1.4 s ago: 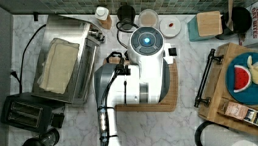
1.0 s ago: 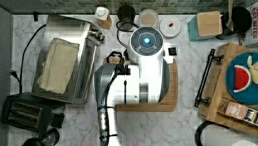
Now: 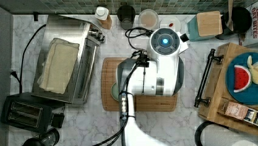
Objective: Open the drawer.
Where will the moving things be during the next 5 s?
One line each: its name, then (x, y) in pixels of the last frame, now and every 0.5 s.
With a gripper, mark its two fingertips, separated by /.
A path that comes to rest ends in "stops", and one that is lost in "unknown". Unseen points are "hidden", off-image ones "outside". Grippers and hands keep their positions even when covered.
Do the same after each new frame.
robot gripper: (152, 61)/(168, 54) (186, 67)/(202, 66) (209, 73)/(226, 75) (212, 75)/(229, 75) (200, 73)/(217, 72) (196, 74)/(212, 69) (195, 75)/(210, 70) (196, 75)/(210, 73) (197, 76)/(210, 76) (200, 76)/(208, 78) (200, 75)/(205, 77)

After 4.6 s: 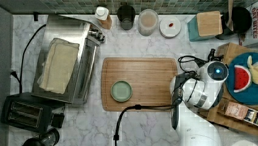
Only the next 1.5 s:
wooden drawer with black handle: (234, 86) (231, 85) (224, 83) (211, 79)
robot gripper: (202, 76)/(207, 78) (199, 75)/(204, 77) (192, 73)/(197, 75) (179, 69)/(184, 70)

